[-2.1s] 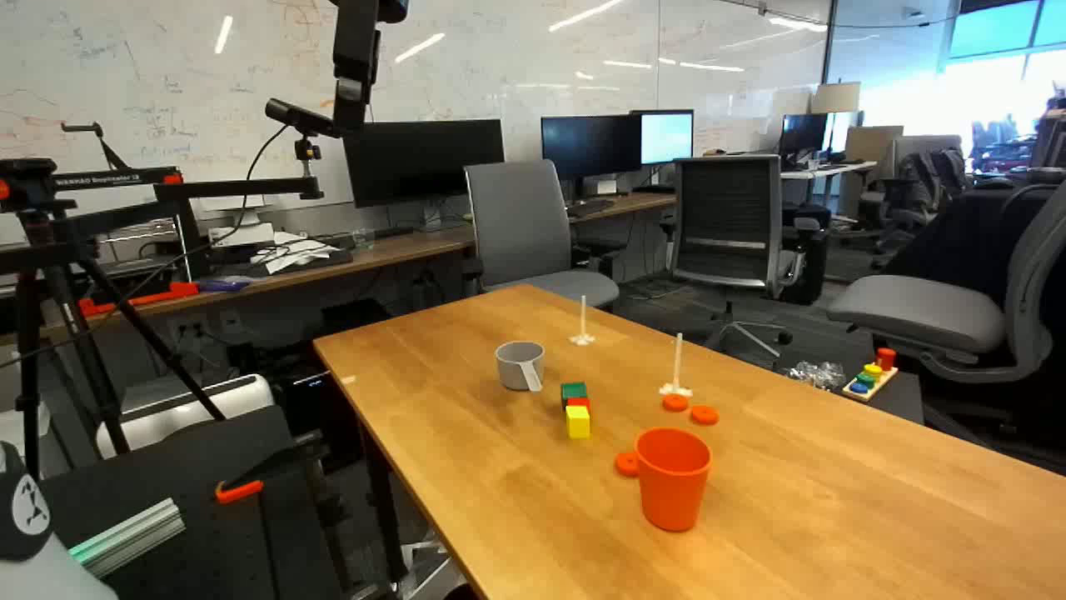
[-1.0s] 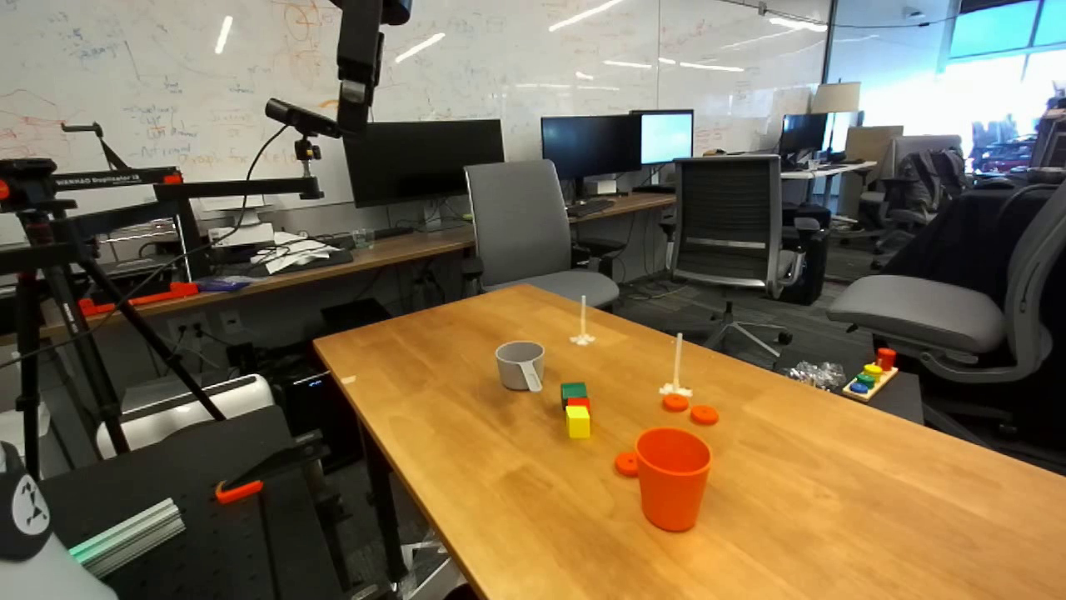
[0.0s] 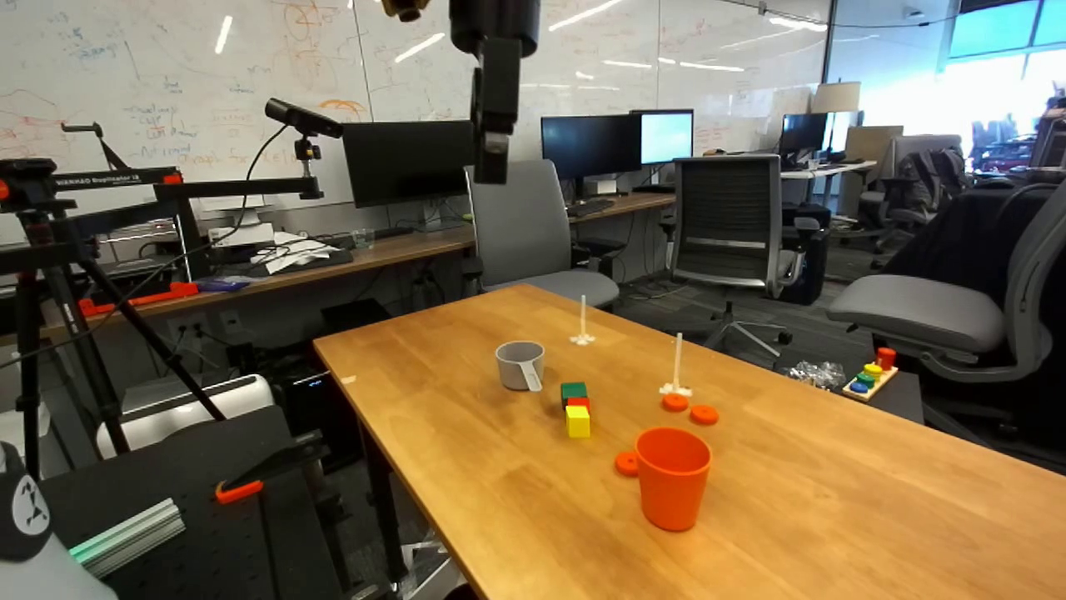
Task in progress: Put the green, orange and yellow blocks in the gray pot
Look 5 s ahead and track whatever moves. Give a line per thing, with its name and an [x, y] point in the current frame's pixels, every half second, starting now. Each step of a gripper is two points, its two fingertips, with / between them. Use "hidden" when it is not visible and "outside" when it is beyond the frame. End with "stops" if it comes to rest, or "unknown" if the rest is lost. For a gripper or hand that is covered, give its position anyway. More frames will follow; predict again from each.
gripper: [494, 182]/[485, 184] [596, 241]/[581, 231] [605, 242]/[590, 232] [612, 290]/[598, 275] [610, 338]/[601, 322] [571, 343]/[562, 335] [569, 345]/[557, 338] [597, 329]/[561, 330] [600, 332]/[561, 332] [617, 319]/[565, 319] [611, 313]/[550, 309]

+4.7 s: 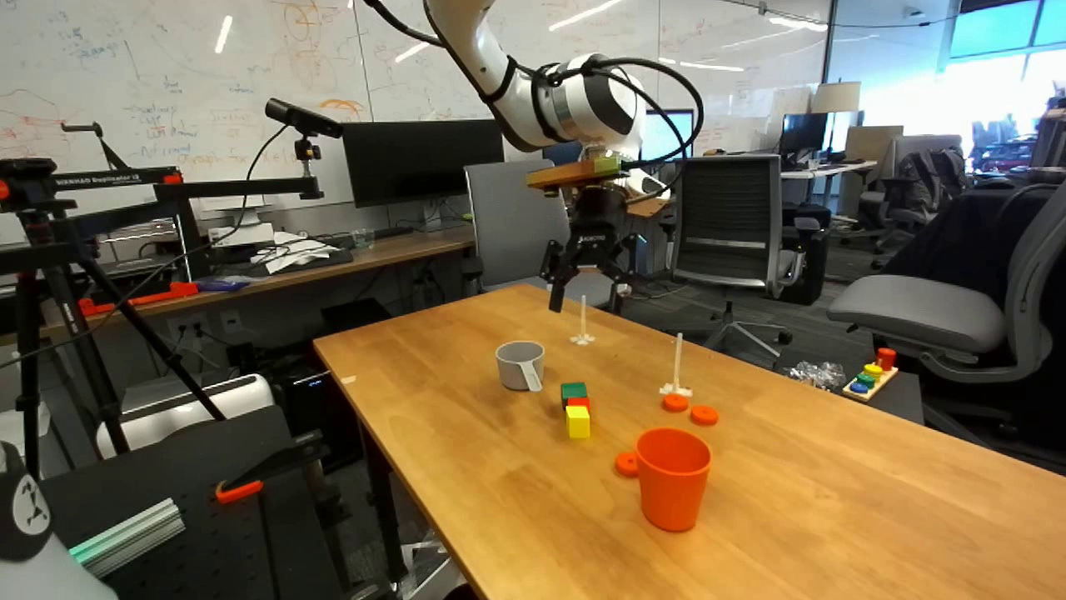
gripper: [614, 314]/[559, 313] [611, 315]/[550, 311] [628, 306]/[563, 308] [612, 291]/[555, 288] [607, 295]/[551, 291] [591, 344]/[537, 335] [594, 356]/[540, 345] [596, 372]/[542, 359] [597, 338]/[547, 328] [595, 343]/[546, 332] [569, 345]/[521, 339]

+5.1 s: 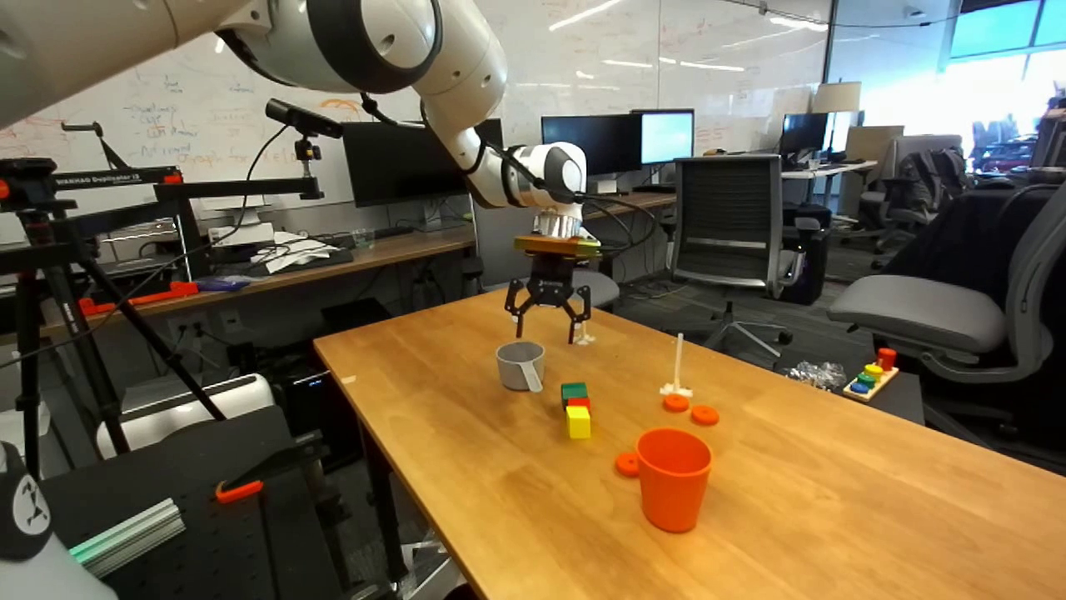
green block: [573, 397] [573, 397] [573, 397] [573, 397] [575, 397] [577, 397] [579, 395] [586, 374] [572, 340] [547, 306] [530, 314]
gripper: [570, 344]/[522, 339] [599, 318]/[549, 317] [608, 342]/[556, 339] [613, 376]/[558, 369] [604, 390]/[549, 384] [600, 394]/[557, 391] [593, 397]/[567, 396] [601, 384]/[575, 383] [599, 336]/[574, 337] [558, 308]/[535, 307] [536, 312]/[514, 309]

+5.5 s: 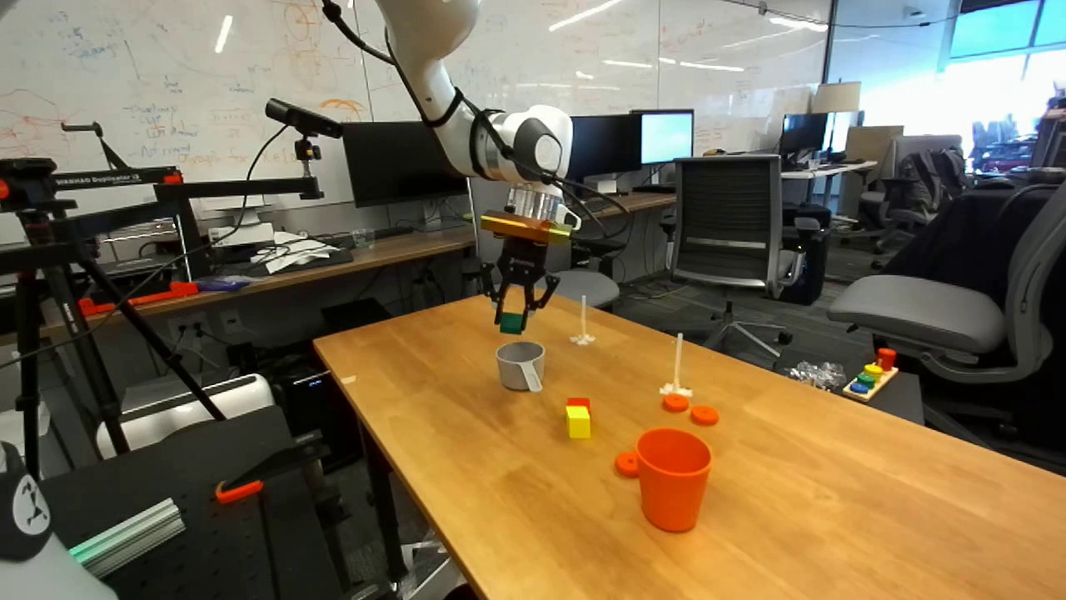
green block: [511, 323] [518, 358] [518, 366] stops
orange block: [578, 412] [578, 412] [578, 412] [578, 412] [578, 412] [578, 412] [578, 412] [581, 410] [585, 409] [585, 386] [571, 342]
gripper: [522, 329]/[500, 325] [529, 333]/[504, 328] [549, 336]/[498, 322] [575, 355]/[519, 346] [595, 364]/[536, 358] [609, 380]/[548, 376] [617, 398]/[557, 393] [617, 410]/[560, 404] [603, 410]/[571, 407] [602, 393]/[579, 389] [586, 334]/[565, 332]

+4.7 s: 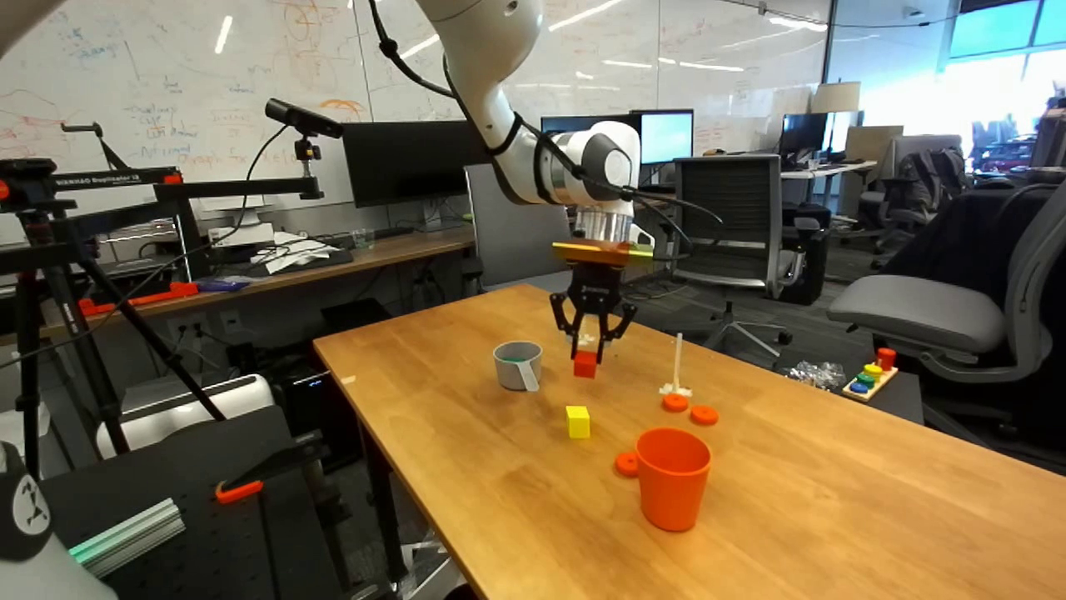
orange block: [585, 363] [560, 323] [542, 336] [525, 353] stops
gripper: [599, 364]/[577, 361] [572, 320]/[552, 318] [546, 323]/[526, 320] [547, 331]/[512, 322] [560, 342]/[512, 328] [573, 363]/[521, 350] [593, 387]/[535, 376] [618, 410]/[554, 403] [617, 421]/[555, 415] [600, 430]/[569, 427] [599, 408]/[578, 407]

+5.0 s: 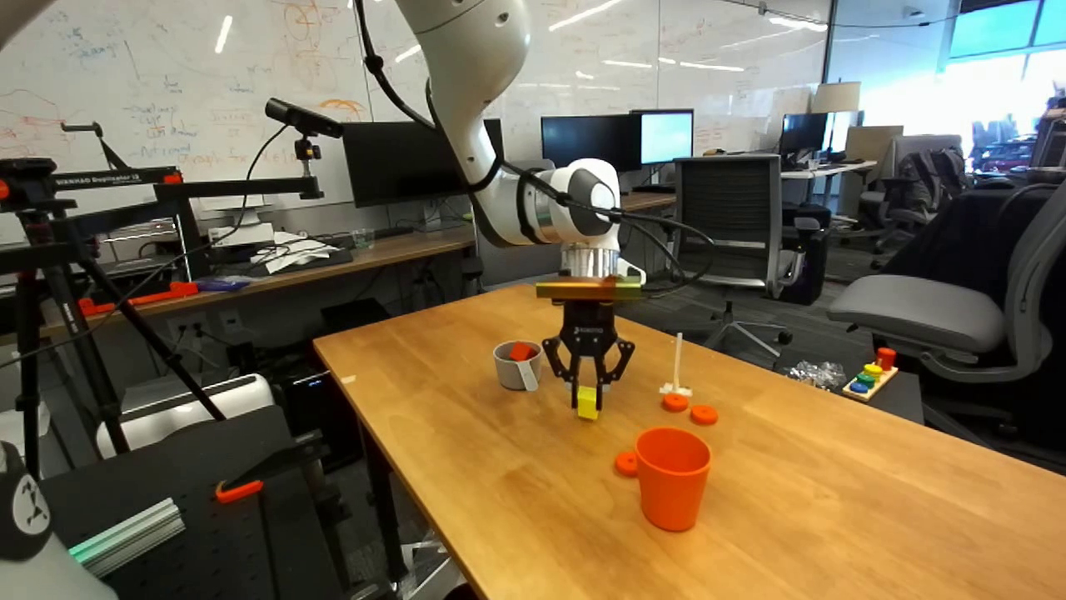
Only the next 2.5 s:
yellow block: [588, 403] [565, 330] [535, 312] [522, 324] [520, 332] [513, 352]
gripper: [599, 408]/[578, 407] [576, 334]/[557, 334] [544, 319]/[527, 318] [530, 333]/[513, 329] [527, 339]/[511, 334] [532, 345]/[500, 335]

